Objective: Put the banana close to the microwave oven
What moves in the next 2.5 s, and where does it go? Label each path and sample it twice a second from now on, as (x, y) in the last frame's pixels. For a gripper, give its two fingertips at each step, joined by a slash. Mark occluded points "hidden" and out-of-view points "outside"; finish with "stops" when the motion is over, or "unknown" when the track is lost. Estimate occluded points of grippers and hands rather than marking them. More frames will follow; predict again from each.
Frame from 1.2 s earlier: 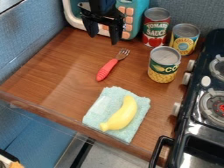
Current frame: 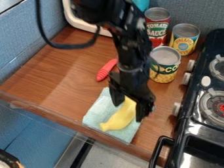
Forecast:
yellow toy banana: (121, 115) (122, 118) (111, 70) (102, 65) (92, 60) (85, 55)
black robot gripper: (116, 106)/(139, 121) (119, 118)/(136, 129) (109, 66)/(125, 75) (98, 60)/(115, 68) (88, 55)/(105, 62) (79, 51)/(97, 57)

